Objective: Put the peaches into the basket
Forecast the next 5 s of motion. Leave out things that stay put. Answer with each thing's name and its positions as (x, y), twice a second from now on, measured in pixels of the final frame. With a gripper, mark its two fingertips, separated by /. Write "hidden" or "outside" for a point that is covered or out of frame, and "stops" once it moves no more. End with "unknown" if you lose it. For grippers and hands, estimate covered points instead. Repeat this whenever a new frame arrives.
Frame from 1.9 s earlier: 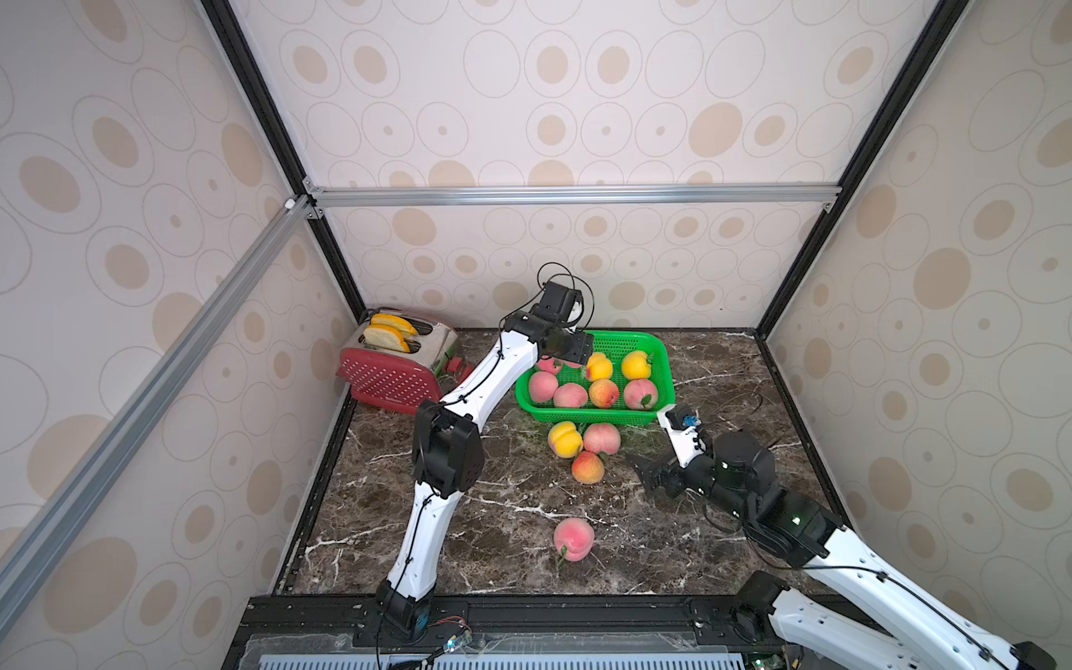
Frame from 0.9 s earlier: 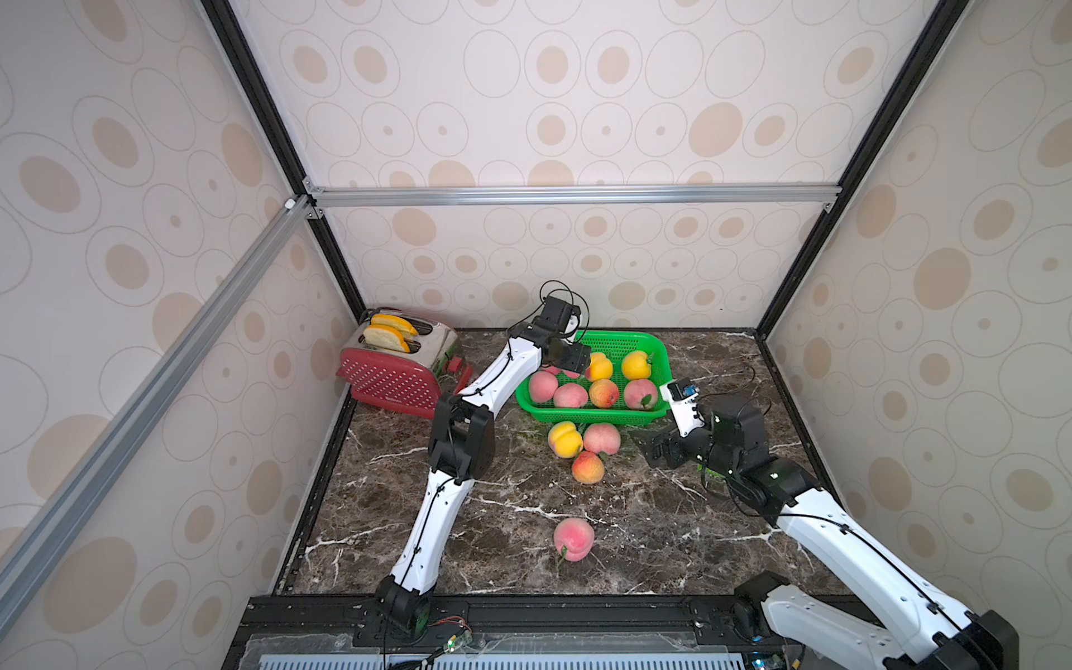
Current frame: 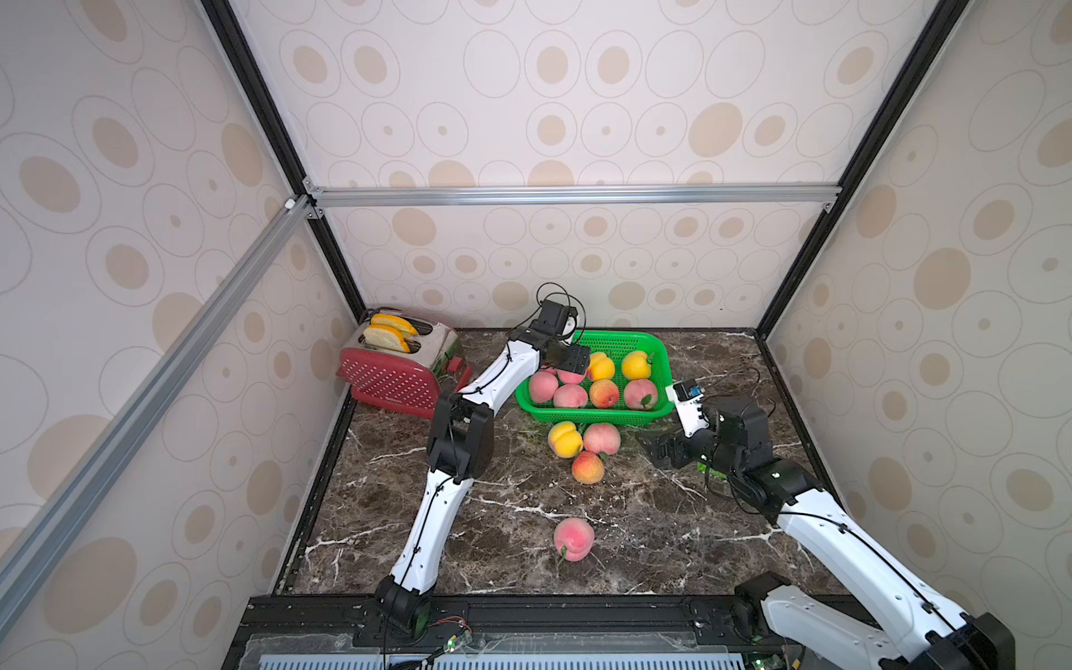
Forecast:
robot's left gripper: (559, 357)/(587, 362) (555, 354)/(587, 359) (521, 366)/(559, 371) (500, 429)/(541, 440) (485, 491)/(526, 502) (488, 518)/(527, 534) (487, 520)/(527, 535) (487, 519)/(527, 533) (489, 517)/(529, 530) (494, 512)/(534, 525) (498, 513)/(537, 527)
robot's right gripper: (636, 433)/(669, 420) (639, 437)/(672, 424) (634, 466)/(663, 449) (609, 521)/(634, 491) (590, 538)/(612, 505) (575, 547)/(595, 513) (563, 551)/(583, 516) stops

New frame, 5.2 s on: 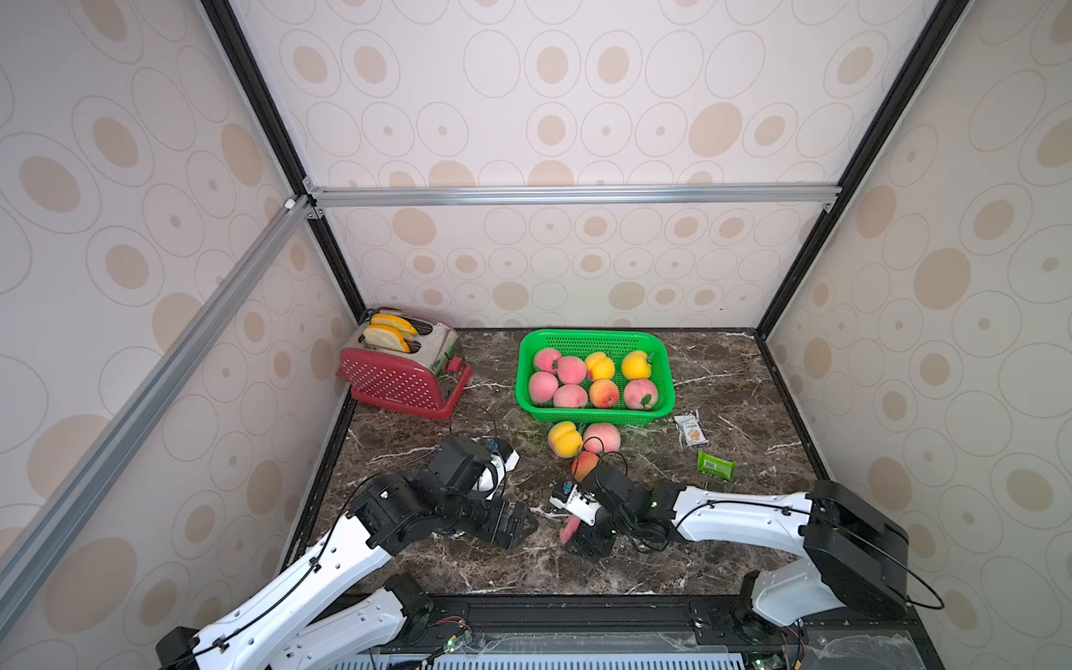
pink peach: (578, 533) (574, 514) (592, 444) (618, 394) (628, 372) stops
robot's left gripper: (498, 513)/(537, 527) (500, 508)/(539, 522) (509, 492)/(548, 506) (519, 465)/(560, 480) (532, 451)/(572, 465) stops
robot's right gripper: (567, 549)/(582, 522) (562, 531)/(579, 504) (577, 459)/(599, 440) (600, 393)/(624, 382) (612, 375)/(636, 370) (611, 367)/(634, 364) (611, 366)/(634, 363) (612, 365)/(635, 362) (612, 368)/(635, 365) (612, 366)/(640, 362) (625, 374)/(657, 370)

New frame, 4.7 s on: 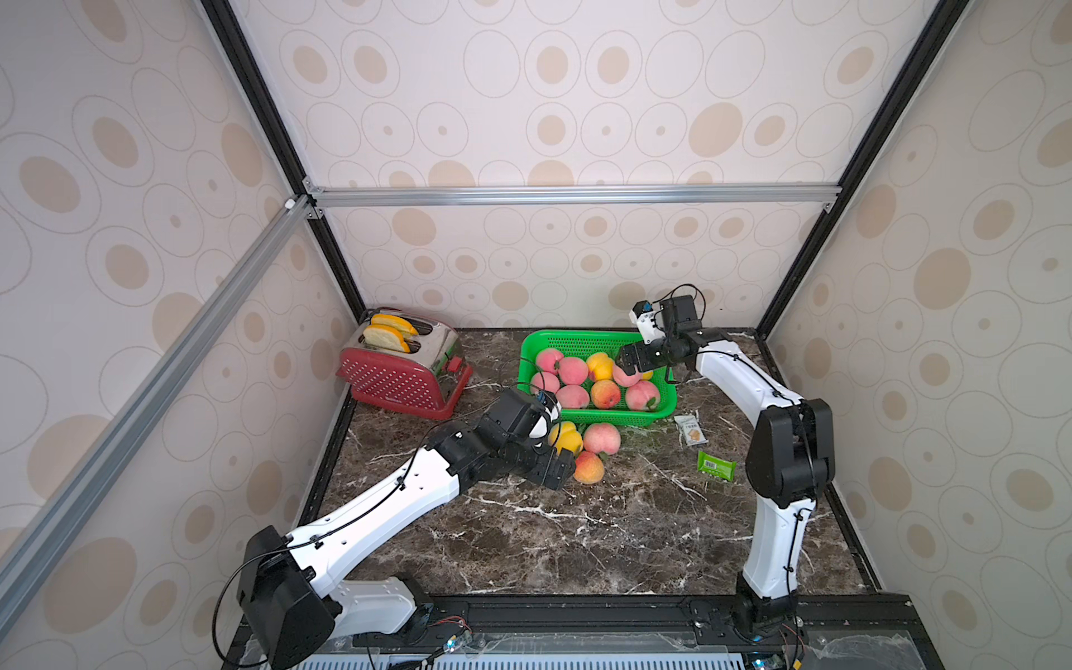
robot's left gripper: (535, 455)/(575, 469) (541, 456)/(580, 468) (550, 458)/(589, 466) (558, 463)/(596, 469) (562, 465)/(599, 470) (565, 468)/(601, 472) (568, 470)/(602, 473) (573, 469)/(605, 472) (576, 472)/(604, 474) stops
robot's right gripper: (614, 361)/(643, 357) (634, 396)/(666, 390) (642, 436)/(675, 429) (643, 461)/(676, 453) (641, 472)/(673, 464) (643, 469)/(676, 460) (634, 486)/(658, 471) (630, 489)/(651, 472) (632, 486)/(655, 469) (637, 481)/(663, 464) (639, 480)/(666, 463)

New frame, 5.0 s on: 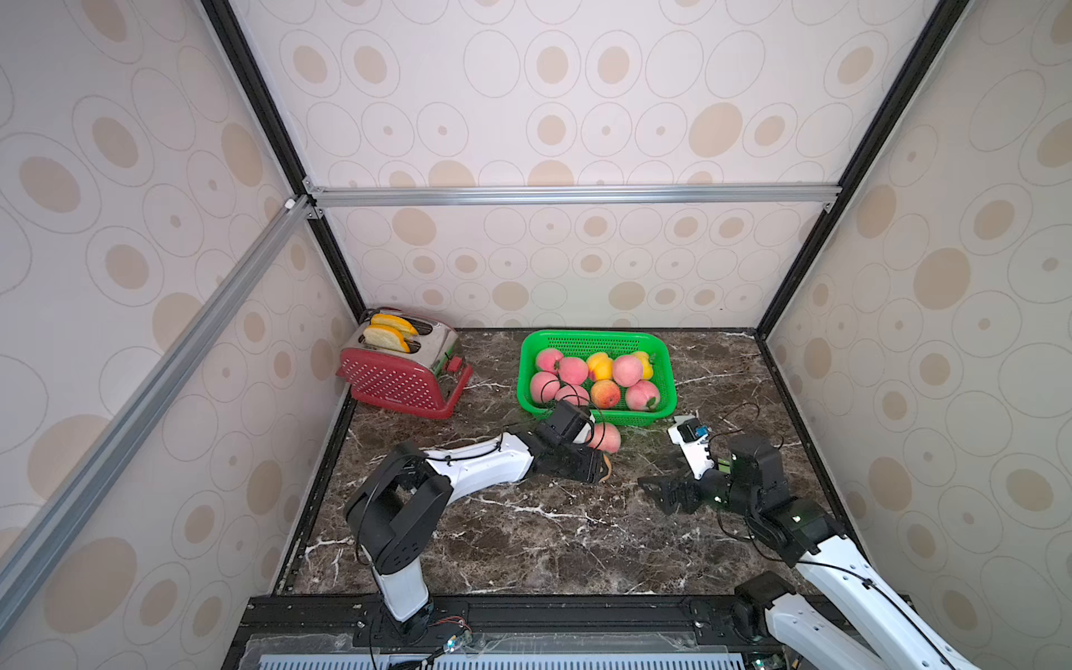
orange-red peach: (595, 466) hidden hidden hidden hidden hidden hidden hidden hidden hidden (561, 374)
robot's left gripper: (584, 470)/(607, 472) (595, 425)/(619, 430) (589, 378)/(613, 381) (579, 369)/(602, 371) (557, 359)/(579, 360) (553, 363)/(576, 365) (552, 365)/(575, 367) (549, 373)/(574, 376) (547, 375)/(576, 378) (536, 370)/(572, 374) (517, 405)/(555, 408)

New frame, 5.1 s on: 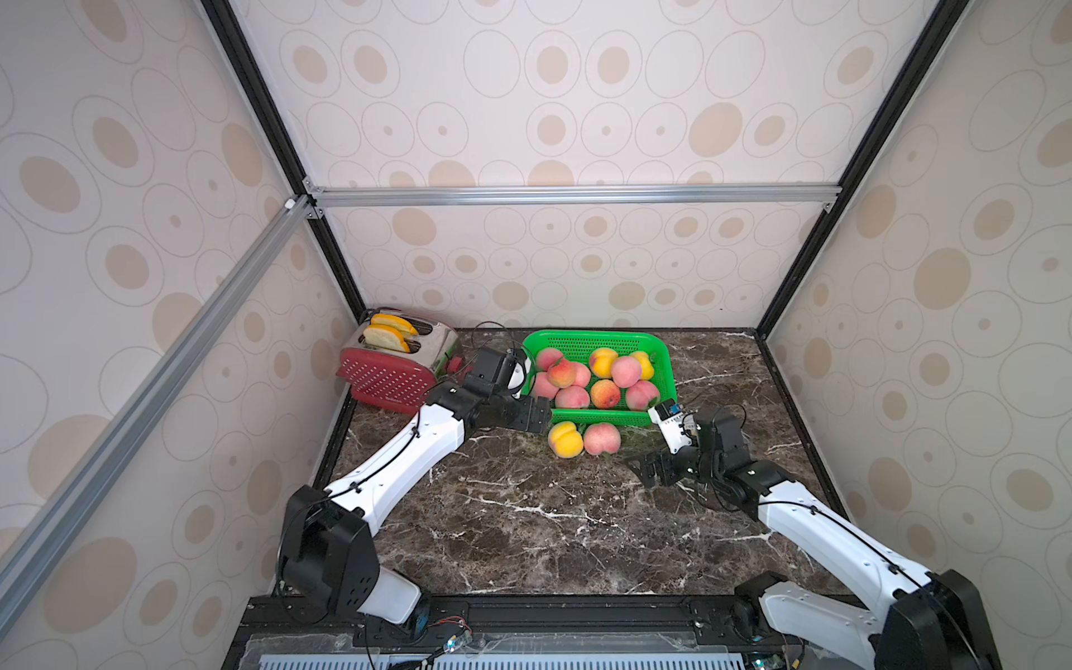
pink peach: (601, 439) (601, 439) (601, 439) (602, 439) (602, 439) (605, 438) (611, 413) (607, 380) (606, 362) stops
robot's left gripper: (513, 411)/(552, 415) (505, 416)/(545, 422) (509, 428)/(549, 435) stops
robot's right gripper: (626, 460)/(656, 449) (608, 454)/(638, 446) (597, 446)/(628, 440) (591, 447)/(621, 442) (590, 446)/(615, 443) (593, 447)/(617, 443) (600, 440)/(625, 432) (594, 392)/(621, 381) (594, 373)/(620, 364) (587, 374)/(612, 366) (586, 375)/(611, 368)

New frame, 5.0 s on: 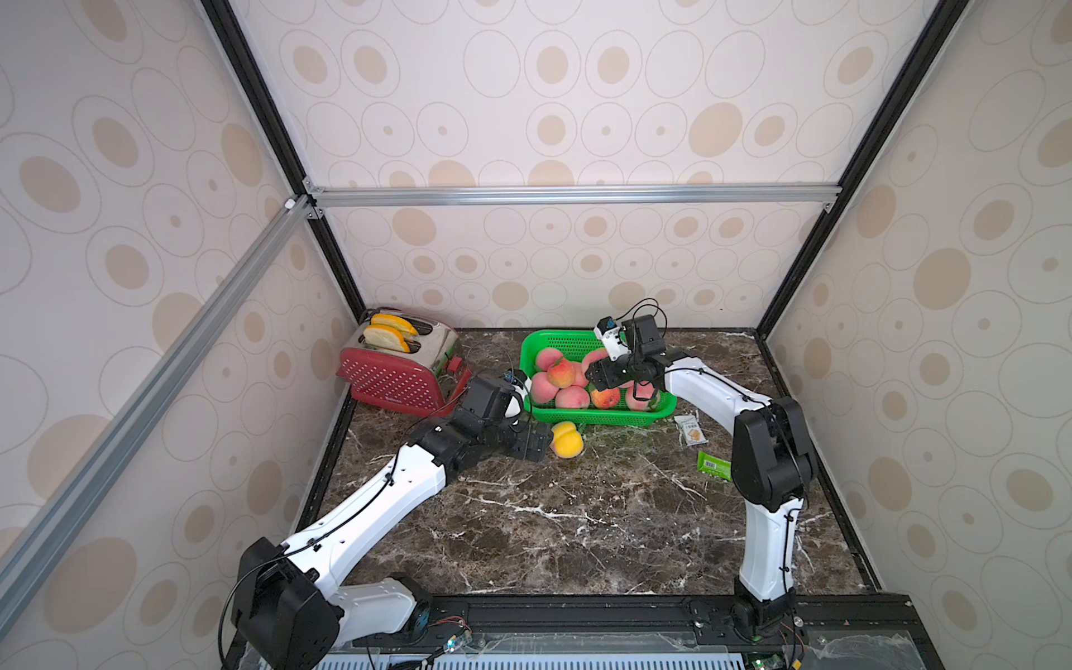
robot's left gripper: (513, 429)/(553, 437) (513, 429)/(553, 438) (513, 430)/(553, 439) (513, 437)/(553, 444) (521, 437)/(560, 442) (534, 438)/(572, 442) (541, 436)/(578, 440) (547, 436)/(584, 440) (550, 439)/(586, 442) stops
robot's right gripper: (586, 375)/(611, 368) (584, 377)/(609, 369) (583, 377)/(611, 369) (594, 370)/(625, 360) (614, 404)/(645, 392) (629, 437)/(661, 425) (634, 455)/(666, 444) (636, 456)/(668, 444) (639, 455)/(671, 445) stops

